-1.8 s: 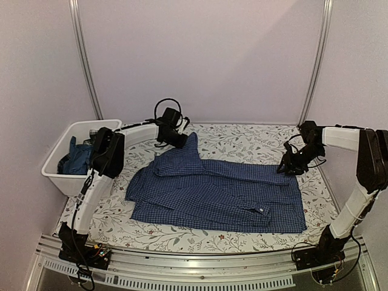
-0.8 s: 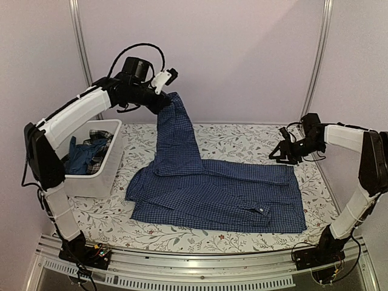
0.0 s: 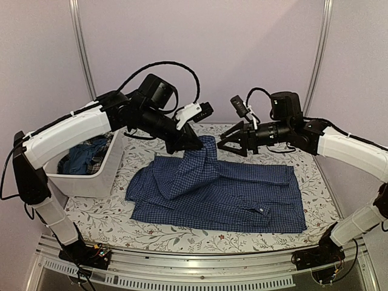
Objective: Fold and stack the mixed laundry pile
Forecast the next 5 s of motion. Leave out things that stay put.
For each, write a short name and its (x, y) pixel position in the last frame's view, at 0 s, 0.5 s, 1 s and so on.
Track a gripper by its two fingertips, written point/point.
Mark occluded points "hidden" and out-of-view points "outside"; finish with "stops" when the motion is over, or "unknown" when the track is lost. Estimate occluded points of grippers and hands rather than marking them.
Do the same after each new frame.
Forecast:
robot's left gripper: (202, 147)/(202, 147) (202, 148)/(202, 149) (154, 127)/(167, 138) (148, 140)/(163, 147) (133, 134)/(146, 136) (131, 137)/(145, 139) (133, 135)/(146, 137) (131, 136)/(144, 137) (132, 140)/(145, 141) (133, 145)/(146, 146) (146, 177)/(158, 180)
robot's right gripper: (218, 146)/(221, 138) (204, 151)/(204, 151) (220, 181)/(220, 181) (211, 148)/(211, 148) (179, 144)/(179, 144) (167, 162)/(167, 162) (209, 153)/(209, 153) (236, 168)/(237, 168) (254, 169)/(254, 170) (264, 171)/(268, 176) (262, 144)/(271, 148)

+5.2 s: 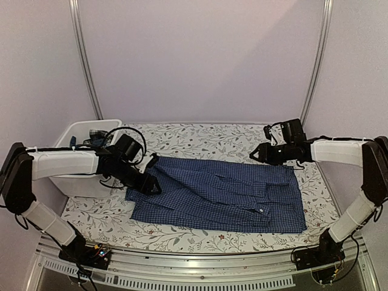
blue checked shirt: (216, 195) (217, 194) (210, 190) (201, 190) (195, 193) (190, 195) stops
robot's left gripper: (149, 189)/(161, 193) (157, 189)/(167, 191) (160, 144)/(170, 144) (159, 164)/(169, 166) (166, 164)/(175, 165) (153, 154)/(163, 156) (190, 197)/(197, 210) (195, 205)/(201, 217) (203, 200)/(203, 200) (210, 212)/(211, 214) (174, 157)/(183, 163)
robot's right gripper: (250, 156)/(258, 158) (243, 177)/(250, 178) (229, 194)/(234, 194) (235, 174)/(240, 175) (226, 198)/(231, 199) (217, 190)/(222, 191) (223, 180)/(229, 183) (228, 182)/(233, 185) (229, 182)/(234, 184) (229, 181)/(235, 184) (222, 165)/(227, 167)

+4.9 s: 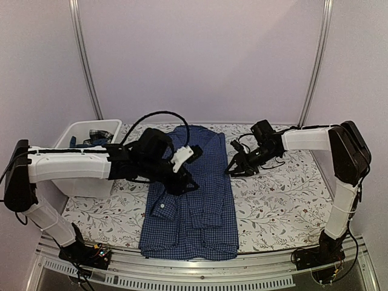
blue checked shirt: (190, 195) (190, 195) (201, 185) (207, 178) (207, 178) (207, 178) (207, 178) (206, 191) (204, 179) (205, 162) (205, 158)
robot's left gripper: (191, 178)/(198, 188) (162, 177)/(171, 181) (176, 168)/(184, 170) (173, 157)/(186, 160) (148, 148)/(166, 144) (152, 209)/(164, 203) (168, 211)/(176, 207) (173, 225)/(173, 225) (170, 204)/(170, 204) (173, 163)/(173, 163) (171, 166)/(177, 161)
robot's right gripper: (226, 173)/(231, 176) (207, 169)/(212, 172) (216, 166)/(221, 170) (225, 153)/(231, 157) (250, 115)/(260, 121) (249, 193)/(259, 200) (238, 206)/(243, 210) (240, 229)/(240, 229) (237, 199)/(237, 199) (232, 159)/(232, 159) (229, 160)/(236, 167)

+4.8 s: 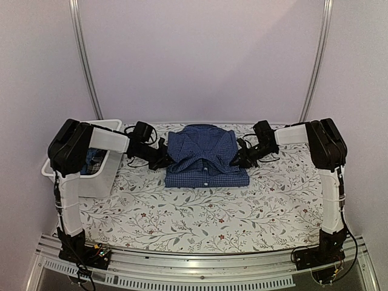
blue checked shirt: (205, 158) (205, 158) (205, 158) (205, 158) (205, 158) (205, 160) (206, 163) (212, 169) stops
robot's left gripper: (175, 164)/(175, 164) (160, 154)/(168, 147) (166, 167)/(172, 163) (177, 164)/(183, 161) (167, 133)/(174, 128) (178, 153)/(185, 151) (186, 190)/(192, 187) (178, 188)/(184, 185) (164, 157)/(173, 153) (169, 162)/(176, 159) (177, 155)/(177, 155)
robot's right gripper: (230, 165)/(232, 166) (237, 146)/(246, 155) (233, 166)/(238, 171) (226, 167)/(232, 170) (231, 135)/(239, 141) (220, 146)/(226, 150) (219, 179)/(222, 186) (227, 182)/(231, 189) (240, 148)/(246, 153) (240, 163)/(245, 165) (247, 163)/(247, 163)

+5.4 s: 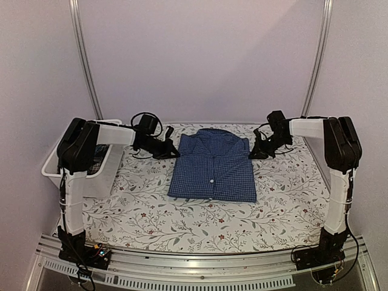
blue checked shirt: (213, 167) (213, 167) (214, 168) (215, 168) (215, 168) (215, 168) (219, 181) (218, 198) (211, 204) (209, 202) (209, 197)
robot's left gripper: (179, 156)/(179, 155) (174, 152)/(182, 150) (187, 196)/(192, 193) (178, 160)/(188, 170) (197, 193)/(200, 210) (203, 193)/(203, 194) (202, 202)/(202, 203) (197, 212)/(197, 213) (195, 194)/(195, 195) (196, 196)/(196, 196) (197, 178)/(197, 178)
robot's right gripper: (249, 158)/(250, 158) (239, 151)/(248, 156) (222, 193)/(226, 201) (220, 164)/(224, 168) (211, 163)/(214, 165) (210, 170)/(214, 173) (210, 165)/(216, 168) (200, 204)/(204, 205) (196, 220)/(200, 220) (201, 184)/(207, 186) (205, 173)/(210, 174)

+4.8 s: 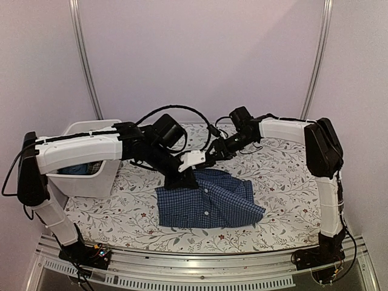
blue checked shirt: (209, 201) (210, 189) (209, 187) (209, 188) (209, 186) (209, 185) stops
robot's left gripper: (197, 187)/(197, 187) (197, 163)/(197, 163) (195, 157)/(198, 164) (162, 147)/(172, 151) (172, 163)/(178, 162) (169, 163)/(169, 163) (170, 166)/(170, 166) (162, 151)/(173, 152) (187, 198)/(194, 197) (173, 182)/(182, 183) (214, 179)/(220, 192)
robot's right gripper: (204, 159)/(210, 161) (204, 176)/(209, 177) (230, 148)/(240, 151) (246, 155)/(256, 159) (242, 167)/(246, 169) (241, 155)/(242, 155) (236, 166)/(237, 167) (235, 142)/(244, 146) (218, 193)/(223, 202) (238, 191)/(242, 201) (251, 168)/(256, 179)

